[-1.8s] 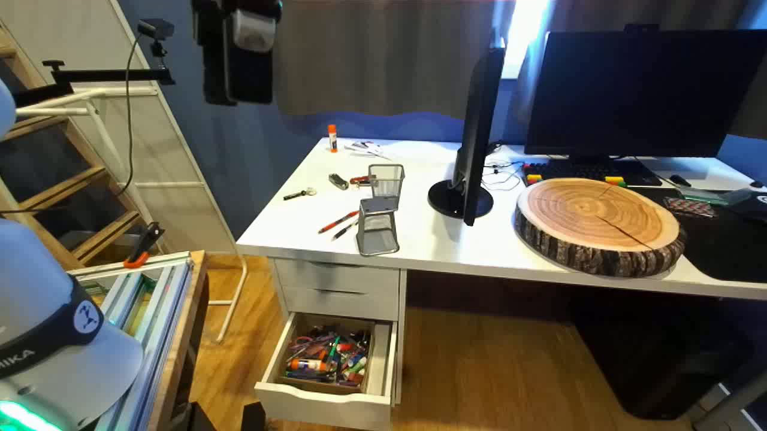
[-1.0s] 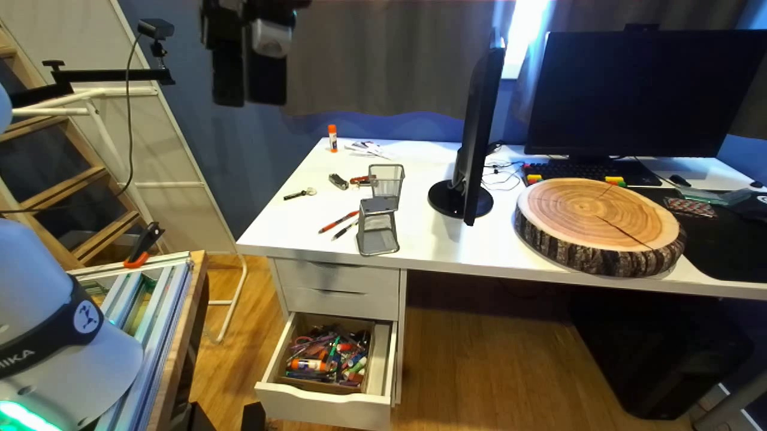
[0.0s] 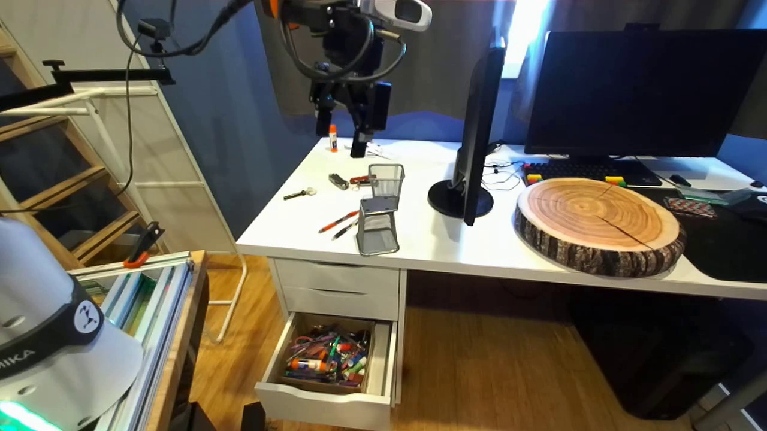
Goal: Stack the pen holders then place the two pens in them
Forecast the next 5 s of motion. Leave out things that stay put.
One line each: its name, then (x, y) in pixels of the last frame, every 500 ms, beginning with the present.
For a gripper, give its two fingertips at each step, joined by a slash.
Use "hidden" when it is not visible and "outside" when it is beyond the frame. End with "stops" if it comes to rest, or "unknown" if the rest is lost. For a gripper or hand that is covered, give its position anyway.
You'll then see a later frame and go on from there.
grey mesh pen holder: (378, 226) (378, 226) (378, 226) (378, 226) (378, 226) (378, 226) (378, 226) (378, 226) (378, 226) (376, 223) (376, 202)
gripper: (358, 156)/(325, 138) (356, 173)/(330, 154) (358, 176)/(336, 156) (367, 190)/(353, 167) (384, 195)/(369, 173) (391, 209)/(375, 187) (392, 218)/(376, 196) (393, 221)/(378, 199) (390, 227)/(376, 205) (386, 224)/(375, 204) (381, 207)/(374, 188)

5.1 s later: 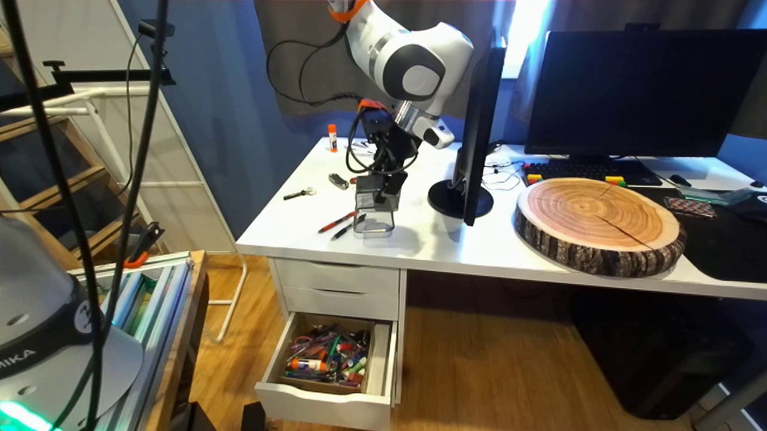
grey mesh pen holder: (376, 195) (379, 201) (387, 210) (394, 213) (399, 214) (401, 214) (384, 217) (376, 218) stops
gripper: (380, 203)/(374, 184) (380, 196)/(378, 180) (387, 202)/(385, 188) (392, 205)/(391, 191) (398, 204)/(394, 190) (401, 207)/(394, 193) (384, 214)/(377, 197) (376, 211)/(372, 191) (387, 204)/(386, 183) (385, 202)/(389, 183) (390, 203)/(396, 185)

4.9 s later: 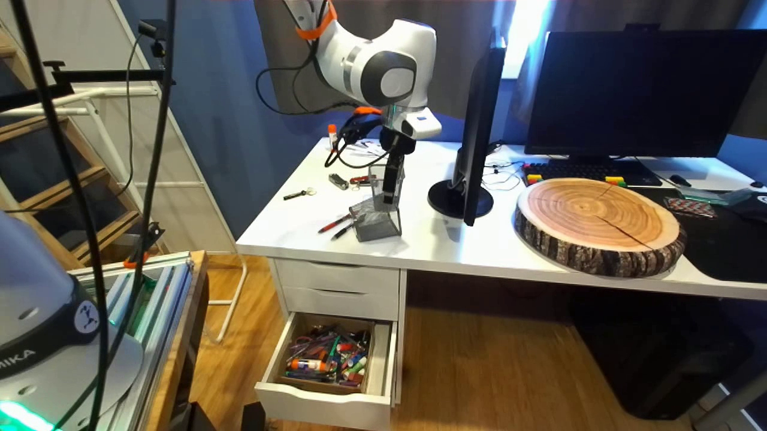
grey mesh pen holder: (376, 218) (376, 218) (374, 218) (372, 219) (371, 218) (371, 215) (381, 199) (383, 189) (381, 175) (382, 160) (372, 141)
gripper: (389, 202)/(395, 184) (389, 207)/(396, 191) (391, 210)/(398, 196) (385, 217)/(389, 208) (387, 216)/(388, 214) (392, 214)/(393, 213) (405, 192)/(405, 190) (404, 179)/(405, 177) (402, 163)/(402, 161) (399, 144)/(398, 141) (388, 125)/(386, 123)

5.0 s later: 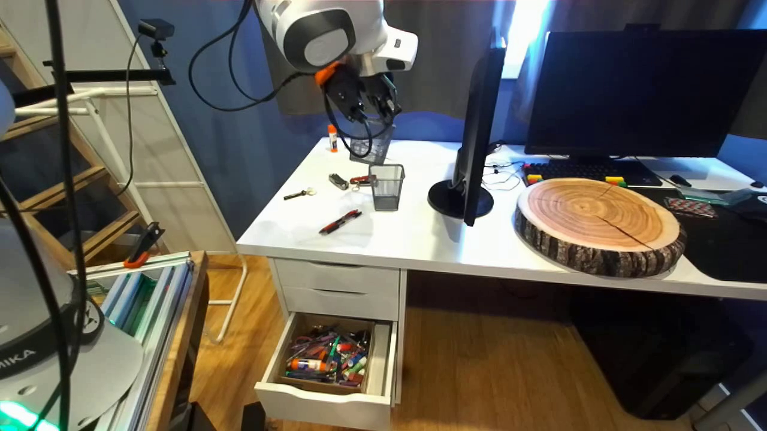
grey mesh pen holder: (372, 141) (376, 143) (379, 146) (380, 152) (382, 159) (383, 167) (384, 174) (385, 180) stops
gripper: (388, 125)/(386, 123) (398, 128)/(396, 126) (402, 129)/(399, 127) (399, 135)/(397, 133) (402, 133)/(399, 130) (403, 138)/(400, 136) (404, 139)/(401, 137) (404, 144)/(399, 140) (414, 152)/(394, 136) (402, 161)/(378, 138) (365, 171)/(341, 152)

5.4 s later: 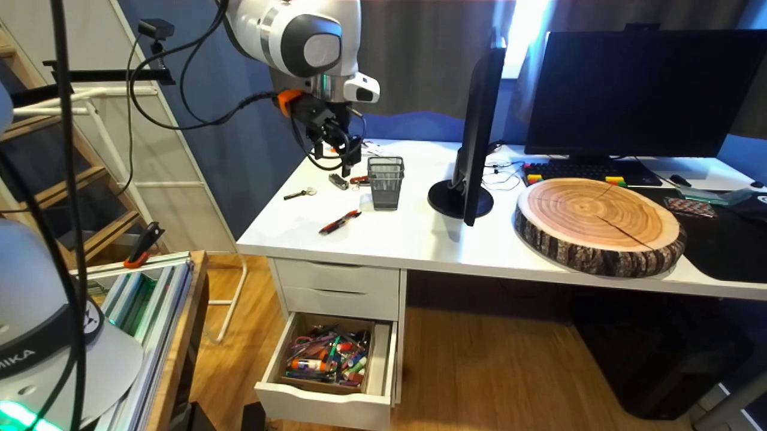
red pen: (339, 221) (339, 221) (339, 221) (339, 221) (339, 221) (344, 221) (346, 217) (348, 210) (355, 182) (364, 152) (371, 140)
black pen: (343, 223) (343, 223) (343, 223) (343, 223) (343, 223) (346, 223) (348, 218) (350, 212) (356, 183) (365, 154) (373, 141)
gripper: (346, 175)/(321, 159) (345, 182)/(318, 166) (338, 201)/(308, 188) (350, 212)/(320, 202) (358, 222)/(331, 213) (356, 222)/(344, 219) (352, 220)/(347, 219) (354, 211)/(349, 209) (352, 182)/(347, 181) (369, 151)/(363, 151) (379, 136)/(373, 136)

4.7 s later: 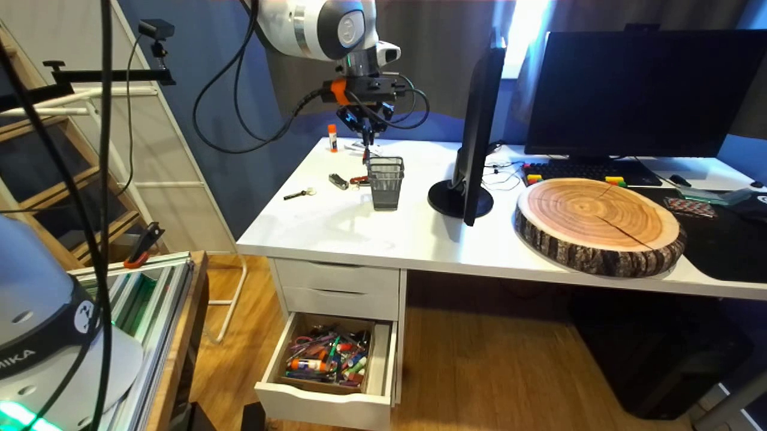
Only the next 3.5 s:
red pen: (367, 142) (374, 139) (380, 140) (379, 157) (377, 168) (377, 175) stops
black pen: (368, 144) (376, 140) (382, 142) (382, 159) (383, 173) (382, 178) stops
gripper: (373, 144)/(368, 144) (380, 133)/(375, 134) (383, 132)/(379, 133) (381, 139)/(377, 139) (390, 144)/(374, 144) (399, 138)/(367, 135) (388, 126)/(355, 123) (377, 122)/(344, 119)

